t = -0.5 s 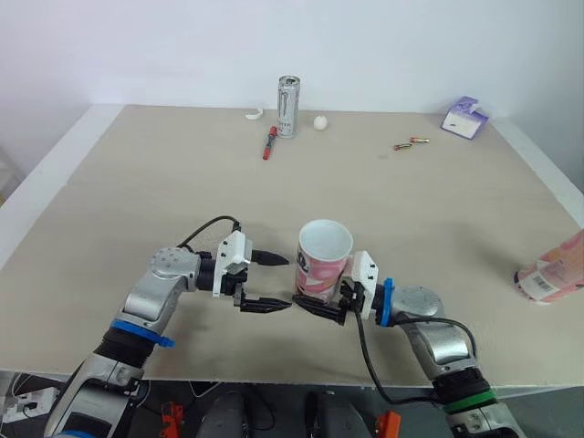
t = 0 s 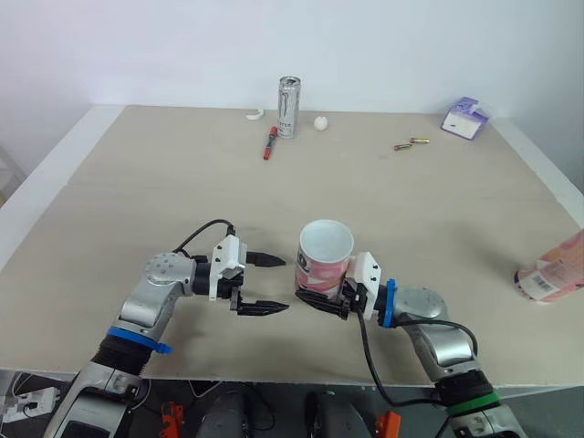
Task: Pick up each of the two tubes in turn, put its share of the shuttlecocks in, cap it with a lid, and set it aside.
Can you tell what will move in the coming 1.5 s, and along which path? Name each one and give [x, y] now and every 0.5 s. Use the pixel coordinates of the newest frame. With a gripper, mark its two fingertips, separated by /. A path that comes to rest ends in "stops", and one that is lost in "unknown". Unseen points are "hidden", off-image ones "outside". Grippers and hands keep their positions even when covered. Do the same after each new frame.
pink shuttlecock tube: [323, 261] [467, 217] [485, 228] [499, 236]
left gripper: [287, 264]/[289, 307] [300, 258]/[306, 302] stops
right gripper: [295, 293]/[308, 265] [418, 238]/[457, 228] [435, 248]/[473, 239] [448, 256]/[486, 248]

